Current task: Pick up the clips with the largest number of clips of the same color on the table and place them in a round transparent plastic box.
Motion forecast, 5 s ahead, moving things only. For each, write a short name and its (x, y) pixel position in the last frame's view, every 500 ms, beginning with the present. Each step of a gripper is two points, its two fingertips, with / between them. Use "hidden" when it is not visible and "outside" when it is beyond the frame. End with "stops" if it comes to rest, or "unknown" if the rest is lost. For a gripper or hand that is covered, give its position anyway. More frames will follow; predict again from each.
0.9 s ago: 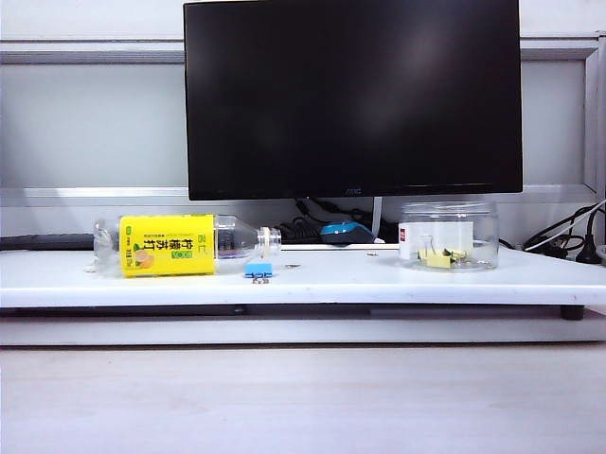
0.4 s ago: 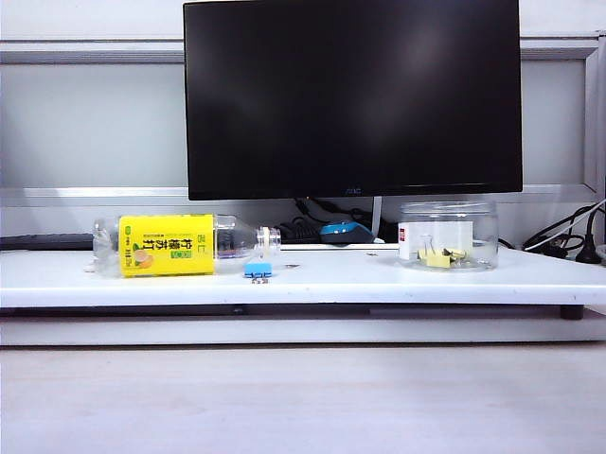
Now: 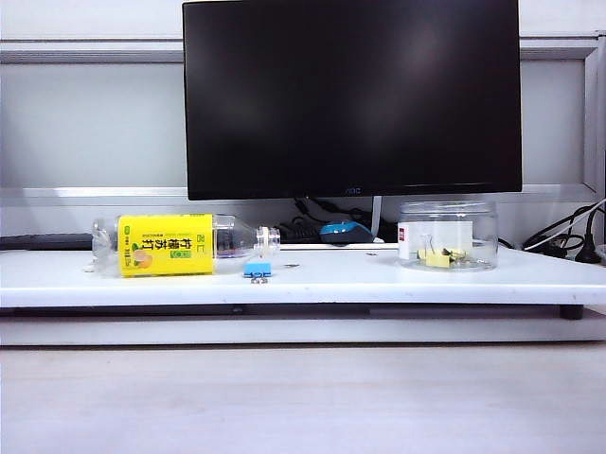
robot's left gripper: outside outside/(3, 85) (1, 111)/(34, 99) (10, 195)/(44, 193) (24, 196)/(32, 197) (22, 240)/(25, 242) (21, 251)/(23, 252) (18, 258)/(21, 258) stops

